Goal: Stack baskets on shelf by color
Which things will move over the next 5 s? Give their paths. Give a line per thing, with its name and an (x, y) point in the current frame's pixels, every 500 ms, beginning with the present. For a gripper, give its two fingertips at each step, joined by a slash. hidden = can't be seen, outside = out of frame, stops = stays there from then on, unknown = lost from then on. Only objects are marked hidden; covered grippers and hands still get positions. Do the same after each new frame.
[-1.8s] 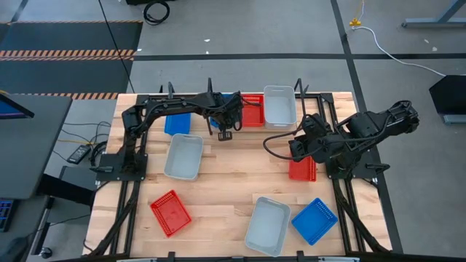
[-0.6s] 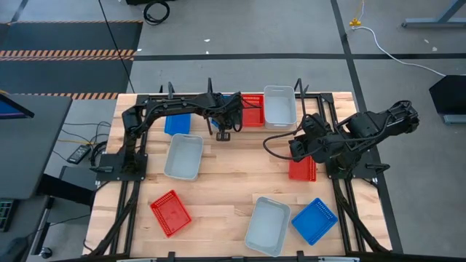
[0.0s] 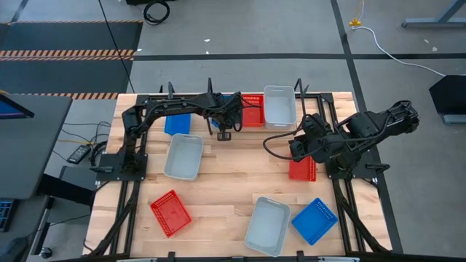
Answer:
robot's left gripper: (230, 123)/(230, 125) (230, 123)/(230, 125) (233, 117)/(233, 124) (228, 118)/(228, 126) (225, 137)/(225, 144) (205, 146)/(204, 153) (183, 158)/(184, 165) (165, 171)/(163, 179) (165, 173)/(162, 181) (173, 173)/(170, 181) (174, 172)/(171, 180)
robot's right gripper: (289, 143)/(294, 140) (289, 143)/(294, 140) (289, 143)/(294, 140) (289, 142)/(294, 139) (290, 140)/(294, 136) (292, 144)/(296, 140) (282, 151)/(286, 147) (262, 161)/(266, 158) (253, 175)/(258, 172) (269, 185)/(275, 184) (287, 183)/(294, 183)

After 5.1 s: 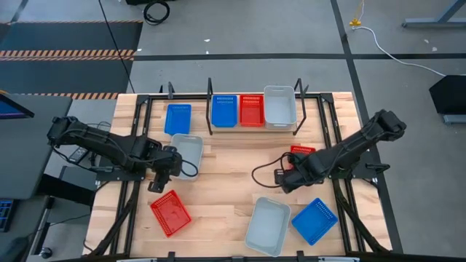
red plastic basket: (303, 163) (301, 162) (299, 161) (290, 149) (270, 120) (254, 99) (249, 108) (250, 108) (251, 111) stops
robot's right gripper: (289, 181)/(295, 181) (287, 171)/(296, 171) (282, 172)/(289, 172) (270, 169)/(270, 169) (243, 146)/(243, 146) (248, 108)/(248, 108) (240, 116)/(240, 116) (241, 113)/(244, 114) (241, 111)/(245, 111) (251, 119)/(253, 115) (245, 130)/(247, 125)

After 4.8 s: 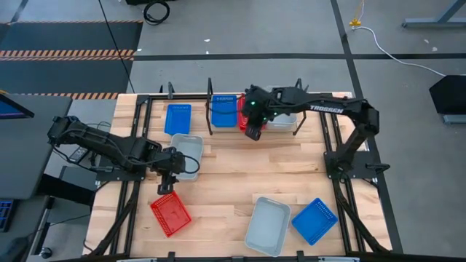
robot's right gripper: (246, 126)/(248, 121) (244, 130)/(246, 125) (245, 124)/(247, 119) (244, 128)/(248, 121) (248, 123)/(248, 123) (248, 119)/(248, 118) (252, 124)/(252, 122) (247, 123)/(249, 118) (244, 127)/(247, 122) (245, 147)/(248, 142) (240, 148)/(243, 144)

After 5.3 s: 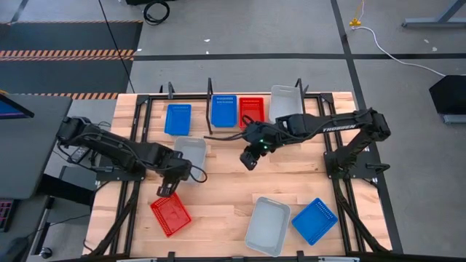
gray plastic basket: (188, 159) (224, 142) (250, 132) (250, 129) (250, 131) (252, 129) (267, 119) (289, 93) (286, 99) stops
robot's left gripper: (178, 180)/(178, 181) (215, 158)/(215, 158) (238, 153)/(238, 153) (237, 150)/(237, 150) (235, 152)/(234, 152) (236, 146)/(235, 148) (231, 121)/(232, 132) (223, 117)/(225, 128) (221, 120)/(223, 129) (213, 118)/(216, 126) (213, 116)/(216, 124)
robot's right gripper: (241, 156)/(245, 152) (267, 160)/(271, 156) (258, 149)/(260, 143) (250, 159)/(252, 148) (248, 161)/(249, 153) (251, 154)/(251, 154) (271, 143)/(271, 143) (291, 118)/(291, 118) (288, 121)/(288, 121) (287, 122)/(287, 121) (291, 114)/(291, 114)

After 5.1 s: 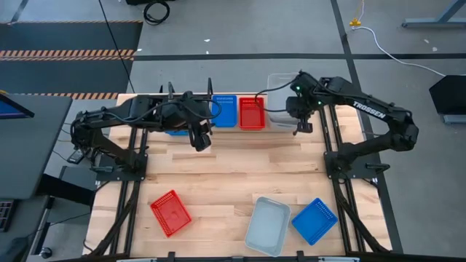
robot's right gripper: (291, 117)/(291, 117) (289, 121)/(289, 120) (290, 125)/(289, 123) (286, 120)/(288, 111) (279, 137)/(281, 130) (279, 139)/(283, 132) (285, 130)/(291, 125) (282, 135)/(288, 130) (280, 105)/(286, 98) (279, 116)/(286, 112) (275, 122)/(281, 119)

